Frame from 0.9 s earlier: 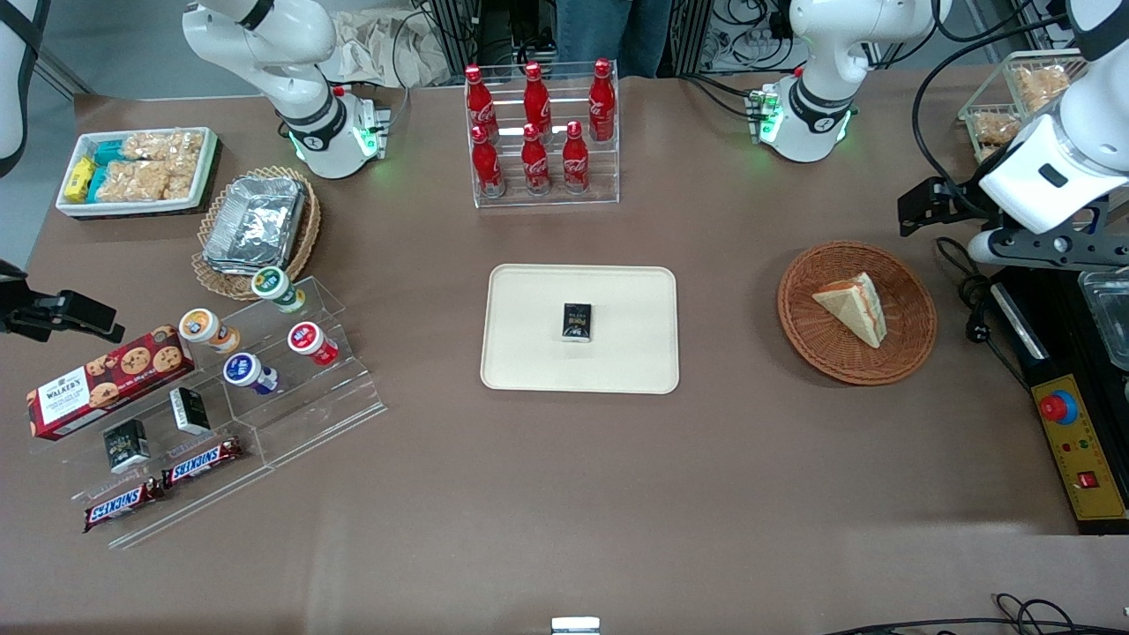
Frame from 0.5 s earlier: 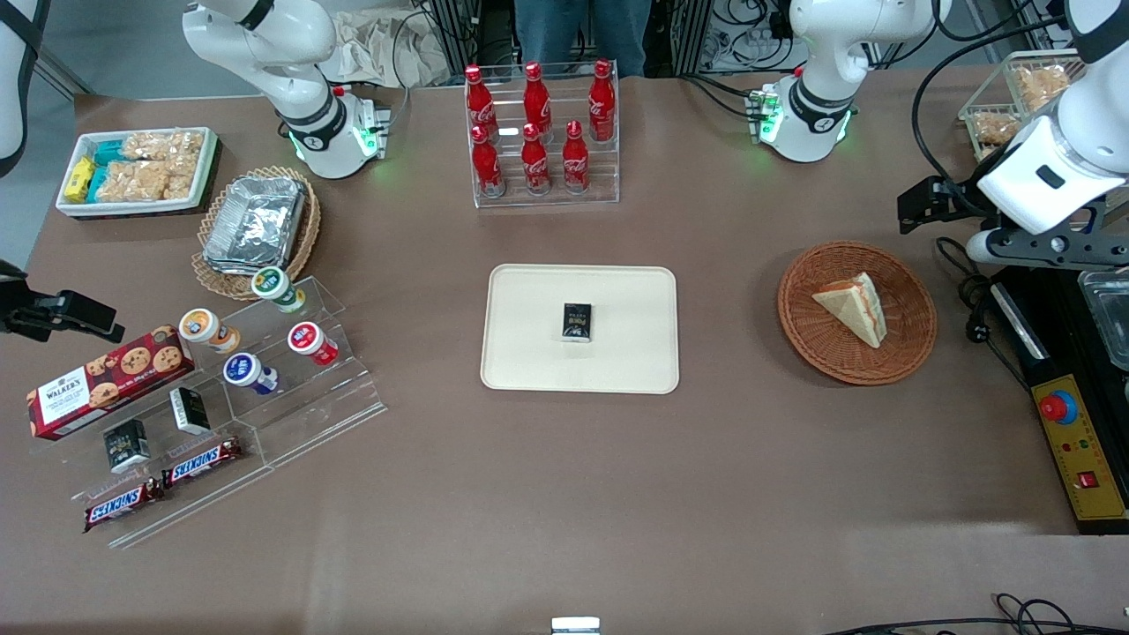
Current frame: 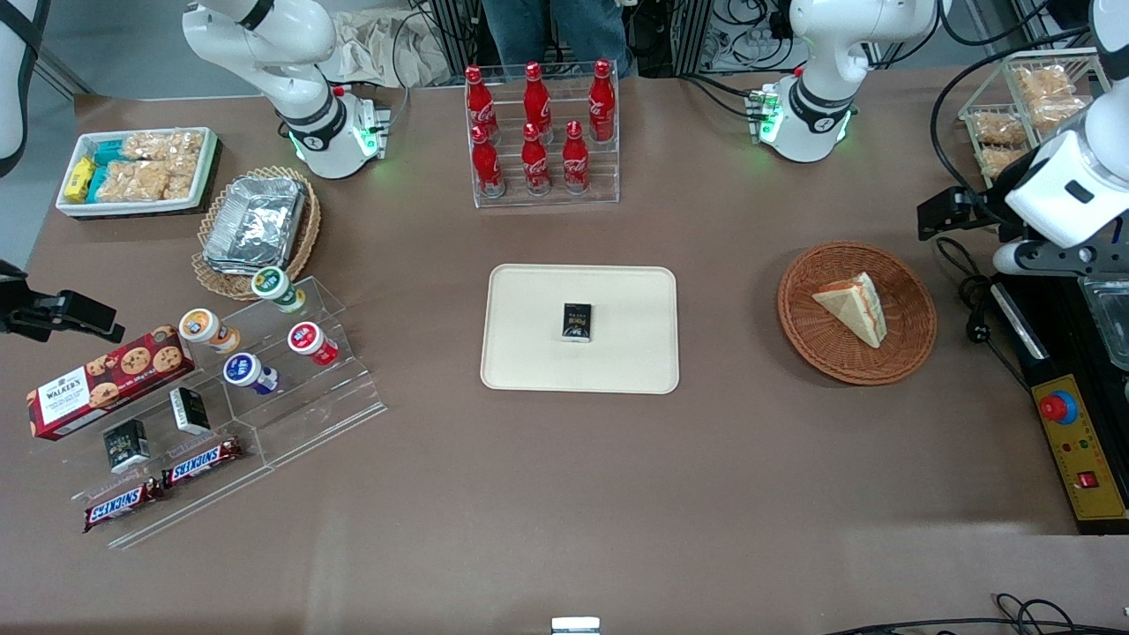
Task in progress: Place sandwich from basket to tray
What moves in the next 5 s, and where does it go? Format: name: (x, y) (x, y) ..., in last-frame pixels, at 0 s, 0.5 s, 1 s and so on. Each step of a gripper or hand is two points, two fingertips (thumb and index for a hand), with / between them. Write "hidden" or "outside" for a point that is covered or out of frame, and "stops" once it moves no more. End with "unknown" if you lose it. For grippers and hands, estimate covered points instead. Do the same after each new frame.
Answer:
triangular wrapped sandwich: (854, 307) (854, 307) (854, 307) (854, 307) (854, 307) (854, 307) (854, 307) (857, 305) (863, 288) (784, 286) (689, 304)
bystander's hand: outside outside outside outside (478, 28)/(473, 41) (536, 28)/(530, 41) (599, 28)/(593, 41) (578, 26)/(572, 38) (503, 15)/(497, 25) outside (459, 9)/(453, 18)
gripper: (921, 233)/(993, 235) (938, 251)/(1001, 224) (948, 236)/(997, 196) (917, 255)/(956, 214) (878, 275)/(909, 237) (853, 295)/(880, 260) (844, 308)/(869, 276) (849, 304)/(859, 291) (857, 273)/(866, 266) (787, 256)/(799, 252) (679, 270)/(691, 268)

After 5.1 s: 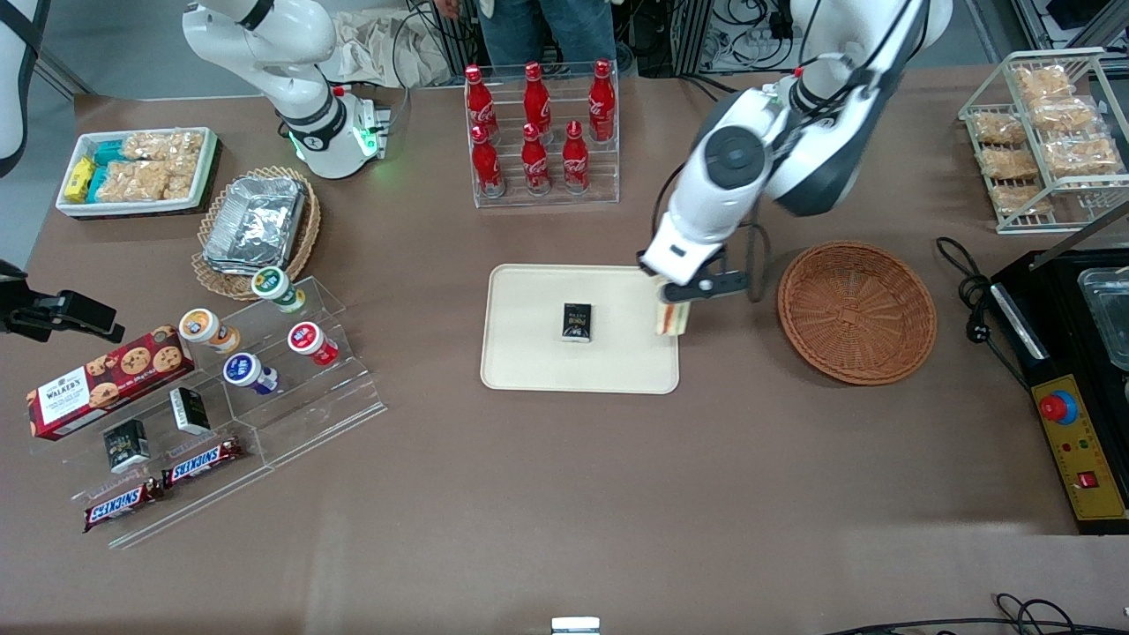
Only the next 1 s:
triangular wrapped sandwich: (672, 309) (651, 333) (647, 340)
bystander's hand: (459, 9)/(453, 18) (512, 22)/(506, 34) (474, 13)/(469, 24)
gripper: (665, 275)/(676, 273) (645, 306)/(655, 305) (641, 312)/(659, 311)

